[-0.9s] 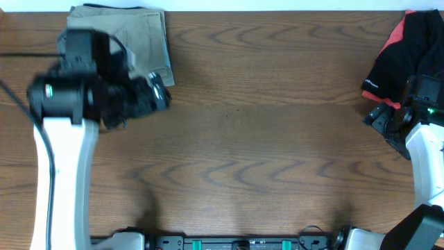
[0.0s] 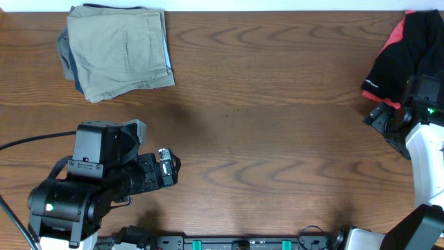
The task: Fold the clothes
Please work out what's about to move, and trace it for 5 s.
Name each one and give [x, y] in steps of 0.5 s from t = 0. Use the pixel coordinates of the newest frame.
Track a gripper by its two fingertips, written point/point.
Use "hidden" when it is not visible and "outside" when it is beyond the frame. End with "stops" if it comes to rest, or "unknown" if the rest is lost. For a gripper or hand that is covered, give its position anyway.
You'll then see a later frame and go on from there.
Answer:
robot's left gripper: [143, 172]/[179, 163] [154, 141]/[189, 141] [158, 135]/[189, 142] [139, 141]/[172, 144] [135, 139]/[168, 141] [128, 141]/[161, 140] stops
robot's right gripper: [375, 122]/[405, 146] [375, 122]/[405, 146] [375, 122]/[405, 146] [375, 122]/[405, 146] [375, 122]/[405, 146] [375, 122]/[405, 146] [375, 122]/[405, 146] [375, 122]/[405, 146] [381, 118]/[411, 144] [399, 122]/[431, 153] [358, 158]/[390, 181]

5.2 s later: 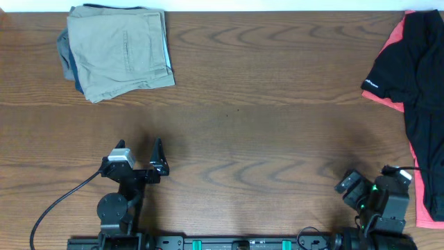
robot's right gripper: [350, 172]/[382, 194] [338, 141]/[373, 148] [335, 136]/[372, 136] [322, 136]/[356, 135] [322, 139]/[356, 139] stops

